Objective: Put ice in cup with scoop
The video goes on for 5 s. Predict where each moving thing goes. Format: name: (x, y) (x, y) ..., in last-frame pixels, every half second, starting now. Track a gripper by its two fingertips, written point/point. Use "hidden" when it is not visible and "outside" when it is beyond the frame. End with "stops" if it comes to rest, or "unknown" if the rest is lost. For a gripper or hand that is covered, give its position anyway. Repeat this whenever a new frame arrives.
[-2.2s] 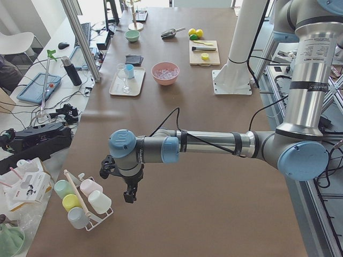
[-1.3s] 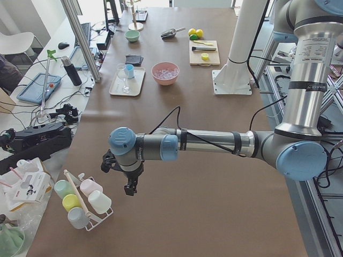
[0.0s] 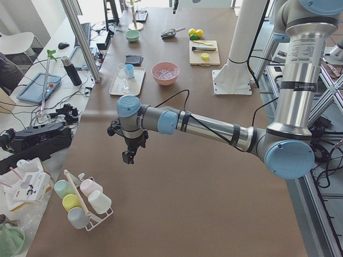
metal scoop: (171, 33) (171, 33) (171, 33) (171, 33) (171, 33) (171, 33) (171, 33) (171, 33) (171, 33) (167, 31) (162, 28)
robot's left gripper: (132, 164)/(143, 149) (134, 147)/(149, 137) (132, 140)/(149, 135) (134, 123)/(151, 122) (144, 108)/(159, 110) (148, 101)/(162, 103) (149, 102)/(162, 104) (156, 94)/(169, 94) (160, 91)/(172, 91) (158, 88)/(170, 88) (159, 87)/(171, 86)
robot's right gripper: (175, 18)/(175, 15) (178, 21)/(177, 18) (178, 24)/(178, 21) (178, 27)/(178, 24) (179, 31)/(179, 27) (182, 33)/(180, 29) (183, 34)/(181, 31) (184, 36)/(182, 33) (183, 36)/(183, 35) (183, 35)/(182, 34) (176, 27)/(174, 26)

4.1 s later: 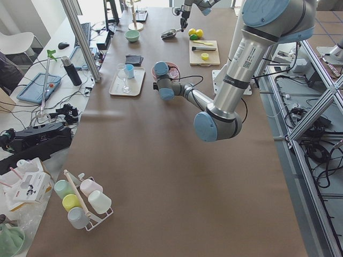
metal scoop: (171, 33) (166, 30) (161, 27) (157, 24) (156, 26) (159, 32) (164, 40) (168, 48) (169, 52) (168, 56) (168, 60)
robot's right gripper: (184, 36)/(183, 35) (182, 33)/(181, 33) (174, 26)/(173, 25) (170, 23)/(169, 22) (168, 23)/(166, 22) (168, 29)/(166, 28) (171, 32)/(168, 31) (175, 36)/(172, 36) (177, 42)/(174, 42) (176, 46)/(173, 46) (173, 51)/(171, 50)

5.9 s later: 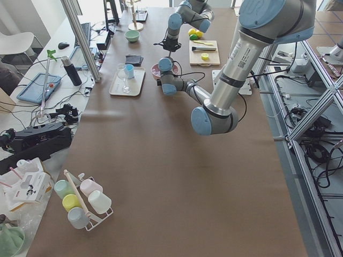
robot's right gripper: (174, 54)/(171, 53) (172, 56)/(170, 55) (172, 58)/(170, 57) (172, 58)/(169, 57) (173, 58)/(170, 58) (173, 58)/(170, 58) (173, 61)/(170, 60) (172, 60)/(170, 60) (172, 59)/(170, 59) (173, 57)/(171, 57) (174, 55)/(171, 55)

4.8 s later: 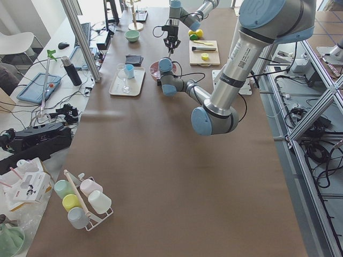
metal scoop: (166, 62) (166, 60) (165, 58) (163, 55) (153, 50) (145, 48) (140, 49) (136, 50) (137, 51) (140, 47) (145, 39)
robot's left gripper: (162, 87)/(174, 85) (162, 87)/(174, 85) (162, 87)/(174, 85) (163, 88)/(175, 86) (164, 88)/(176, 86) (164, 90)/(176, 89) (162, 90)/(174, 90) (160, 95)/(173, 93) (151, 105)/(163, 101) (138, 129)/(149, 120) (130, 159)/(139, 144)
robot's right gripper: (173, 56)/(171, 56) (174, 54)/(171, 54) (175, 53)/(172, 52) (174, 51)/(171, 50) (165, 44)/(163, 44) (155, 42)/(154, 41) (149, 44)/(147, 43) (149, 45)/(147, 44) (150, 44)/(148, 43) (149, 41)/(147, 40) (154, 32)/(153, 31)

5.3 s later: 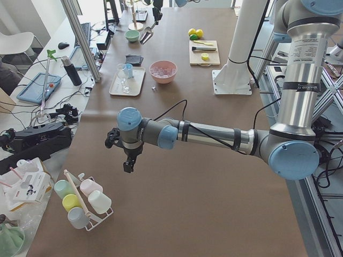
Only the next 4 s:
metal scoop: (147, 34) (159, 34) (165, 33) stops
robot's left gripper: (133, 175)/(140, 158) (137, 188)/(144, 170) (138, 187)/(145, 169) (143, 191)/(149, 172) (144, 194)/(149, 174) (148, 203)/(152, 182) (148, 207)/(152, 186) stops
robot's right gripper: (160, 26)/(159, 25) (167, 17)/(167, 15) (166, 16)/(166, 12) (169, 10)/(168, 5) (172, 8)/(172, 4) stops

